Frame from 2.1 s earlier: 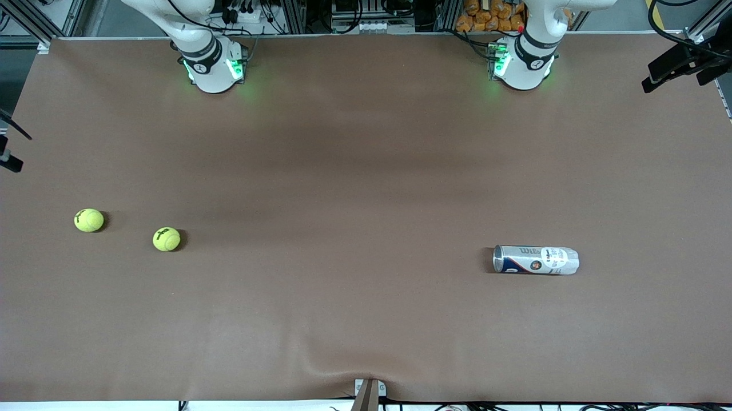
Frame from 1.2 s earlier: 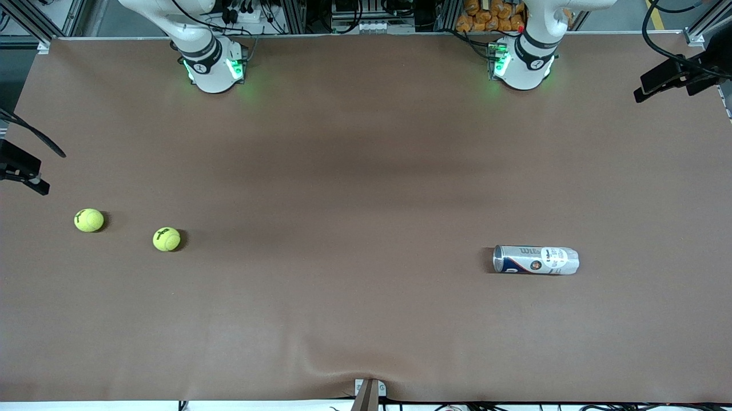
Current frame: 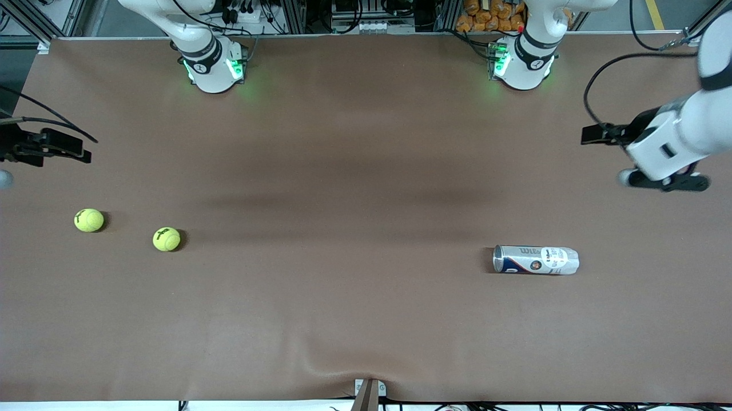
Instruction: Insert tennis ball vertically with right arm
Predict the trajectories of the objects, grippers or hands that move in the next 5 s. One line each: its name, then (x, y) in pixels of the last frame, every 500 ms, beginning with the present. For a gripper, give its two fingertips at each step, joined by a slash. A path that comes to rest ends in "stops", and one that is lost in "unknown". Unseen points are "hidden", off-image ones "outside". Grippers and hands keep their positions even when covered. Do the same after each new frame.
yellow tennis ball: (167, 239) (167, 239) (167, 239) (167, 239) (167, 239) (167, 239) (167, 239) (168, 241) (151, 236) (112, 218) (102, 206)
white and blue tennis ball can: (535, 260) (535, 260) (535, 260) (535, 260) (535, 260) (535, 260) (535, 260) (535, 260) (535, 261) (535, 262) (500, 255)
robot's left gripper: (584, 140)/(628, 143) (550, 152)/(593, 163) (543, 175)/(576, 199) (545, 205)/(564, 236) (549, 228)/(562, 261) (542, 236)/(552, 267) (532, 243)/(541, 274) (528, 246)/(536, 276) (528, 247)/(536, 276) (528, 252)/(534, 274) (517, 254)/(523, 277)
robot's right gripper: (44, 162)/(88, 158) (70, 180)/(109, 180) (88, 193)/(124, 193) (100, 207)/(134, 208) (120, 224)/(152, 226) (144, 235)/(173, 237) (153, 238)/(181, 239) (161, 241)/(181, 242) (150, 242)/(171, 243) (108, 220)/(133, 220) (70, 194)/(99, 193)

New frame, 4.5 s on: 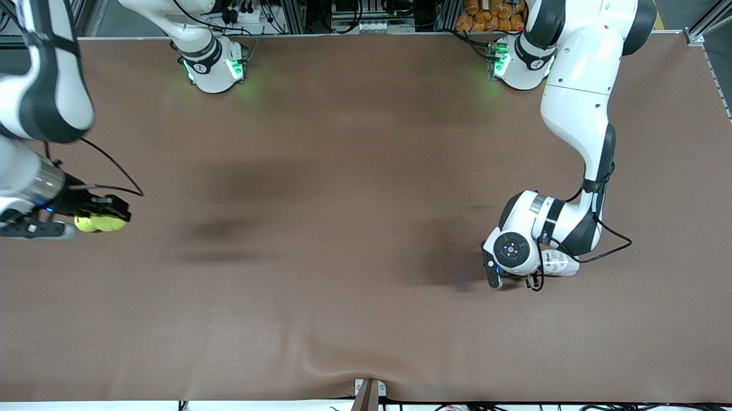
yellow tennis ball: (109, 217) (102, 205) (95, 193) (87, 181) (105, 184) (124, 189) (142, 208) (185, 210) (235, 204) (263, 203) (282, 206)
white and blue tennis ball can: (535, 263) (497, 254) (458, 246) (419, 237) (364, 224) (311, 211) stops
robot's left gripper: (528, 252)/(534, 274) (515, 254)/(520, 277) (478, 245)/(488, 268) (416, 223)/(430, 246) (360, 220)/(376, 242) (303, 205)/(322, 226) (292, 210)/(310, 229) (293, 210)/(310, 229) (298, 214)/(315, 232) (294, 210)/(311, 228) (294, 209)/(310, 227)
robot's right gripper: (104, 219)/(129, 218) (68, 192)/(97, 191) (64, 185)/(95, 183) (80, 184)/(112, 181) (105, 184)/(136, 180) (117, 190)/(147, 189) (132, 212)/(161, 212) (167, 209)/(196, 211) (225, 202)/(252, 208) (264, 194)/(290, 200) (277, 199)/(302, 205)

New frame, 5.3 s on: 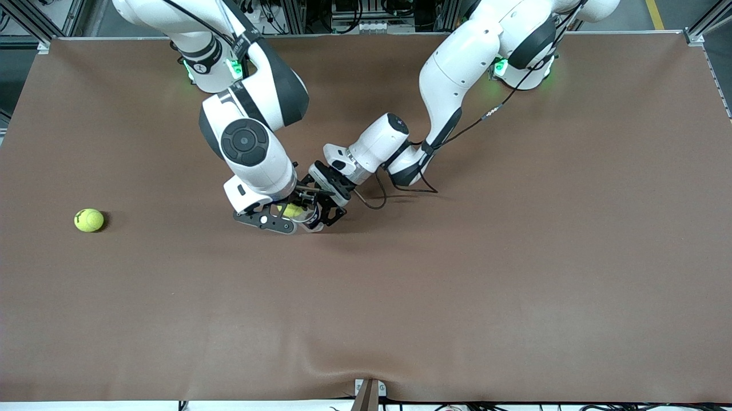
robot's right gripper: (281, 200)/(305, 206) (285, 201)/(310, 206) (277, 200)/(311, 209) (249, 198)/(285, 207) (174, 207)/(213, 212) (61, 211)/(101, 211) (20, 213)/(58, 209) (44, 218)/(78, 215) (52, 218)/(84, 216) (64, 219)/(95, 217) (74, 222)/(100, 219)

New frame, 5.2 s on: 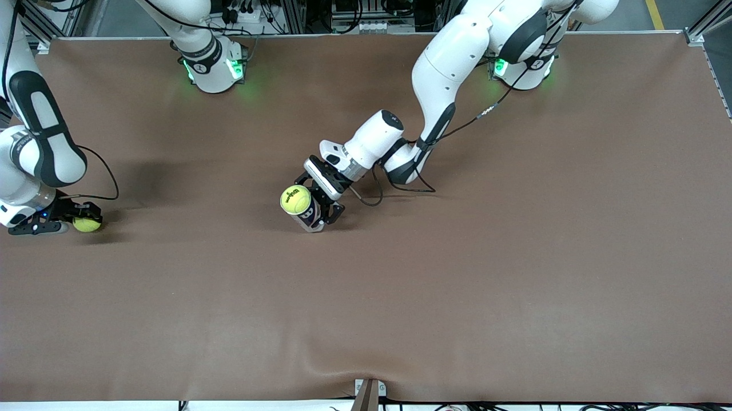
yellow tennis ball: (87, 220) (76, 215) (137, 191) (228, 183) (275, 191) (293, 198) (292, 203) (298, 208) stops
robot's right gripper: (77, 221)/(98, 219) (64, 217)/(87, 213) (114, 190)/(140, 189) (225, 171)/(251, 176) (283, 189)/(306, 196) (286, 191)/(309, 198) (282, 194)/(304, 201) (275, 192)/(307, 203) (231, 193)/(266, 204) (129, 184)/(175, 187) (62, 161)/(112, 168)

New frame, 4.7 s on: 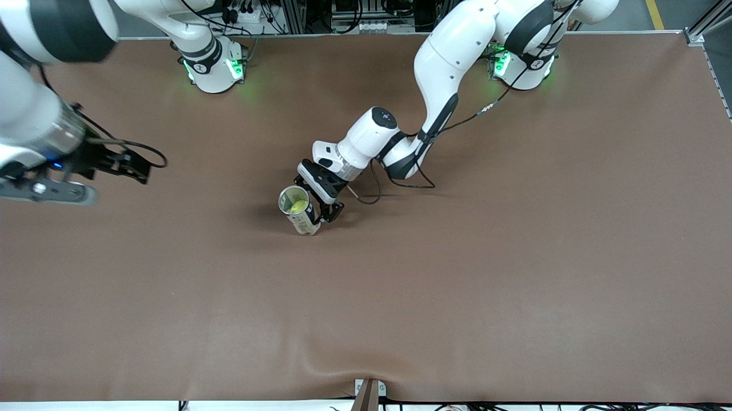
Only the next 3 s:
robot's left gripper: (294, 200)/(313, 223) (304, 191)/(324, 214) (339, 175)/(363, 199) (422, 194)/(455, 213) (525, 202)/(566, 213) (585, 169)/(630, 176) (614, 126)/(663, 131)
robot's right gripper: (99, 176)/(147, 180) (49, 162)/(99, 170) (48, 146)/(100, 151) (27, 151)/(79, 154) (25, 147)/(77, 151) stops

